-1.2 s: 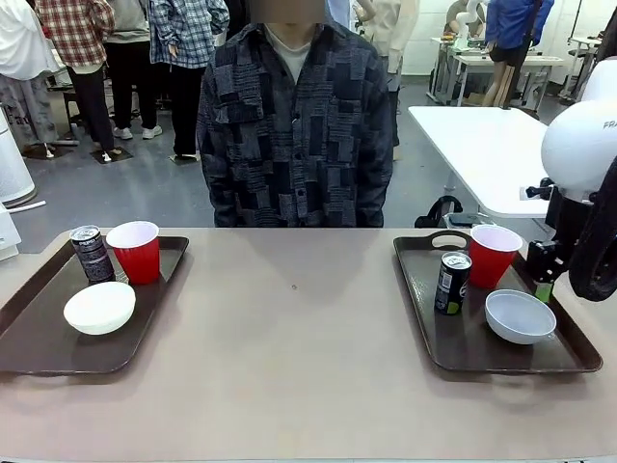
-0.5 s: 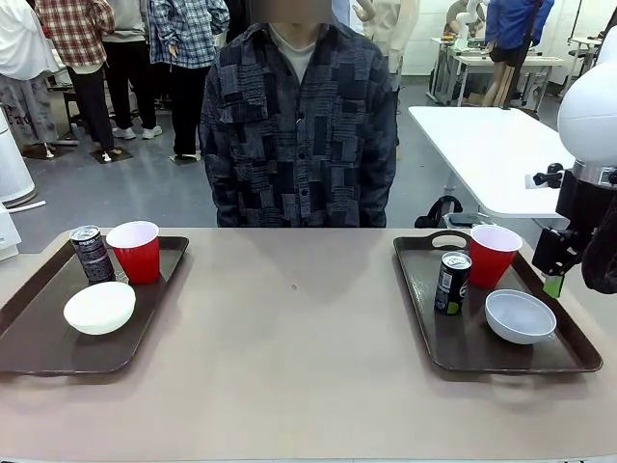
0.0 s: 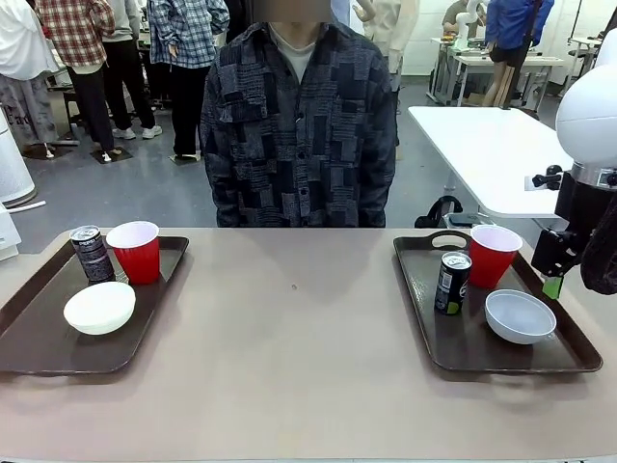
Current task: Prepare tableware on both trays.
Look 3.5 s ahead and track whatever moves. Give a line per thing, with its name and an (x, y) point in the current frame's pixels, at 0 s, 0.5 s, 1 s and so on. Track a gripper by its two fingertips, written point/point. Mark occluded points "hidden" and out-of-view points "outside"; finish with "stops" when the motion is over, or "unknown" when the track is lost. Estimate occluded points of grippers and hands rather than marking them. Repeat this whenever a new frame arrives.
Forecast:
robot's right gripper: (608, 286)/(551, 295) (593, 291)/(537, 295) (533, 279)/(497, 238) (542, 277)/(551, 226) (597, 269)/(600, 225) outside stops

